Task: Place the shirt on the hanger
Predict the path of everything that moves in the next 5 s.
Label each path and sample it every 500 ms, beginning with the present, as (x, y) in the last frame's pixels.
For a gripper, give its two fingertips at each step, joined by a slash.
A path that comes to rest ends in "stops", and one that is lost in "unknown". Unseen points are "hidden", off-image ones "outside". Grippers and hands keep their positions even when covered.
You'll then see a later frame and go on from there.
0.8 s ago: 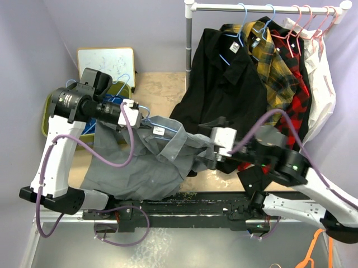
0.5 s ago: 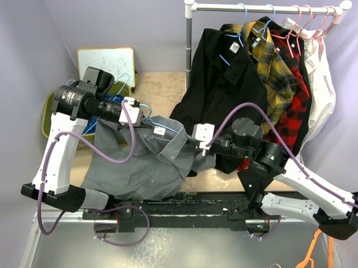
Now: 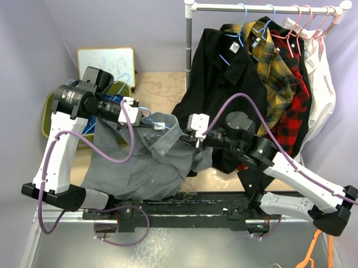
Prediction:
gray button-up shirt: (143, 159) (147, 158) (157, 152) (201, 126) (218, 112) (211, 110) (209, 108) (207, 111) stops
light blue wire hanger: (151, 127) (161, 122) (186, 115) (241, 83) (243, 52) (224, 36) (223, 31) (218, 36) (216, 40) stops
robot's left gripper: (153, 126)/(153, 126) (154, 119)/(152, 128) (147, 107)/(147, 132) (95, 68)/(120, 84) (61, 74)/(93, 79) (59, 77)/(91, 81) (60, 78)/(91, 83) (56, 80)/(87, 84) (46, 84)/(77, 85) (33, 105)/(67, 101) (36, 112)/(70, 113)
robot's right gripper: (175, 136)/(176, 134) (172, 130)/(172, 130) (206, 135)/(206, 135) (252, 104)/(252, 104) (247, 74)/(247, 74) (241, 56)/(241, 56) (226, 53)/(226, 53) (220, 63)/(220, 63) (233, 62)/(259, 59) (238, 84)/(263, 81) (239, 83)/(264, 80)

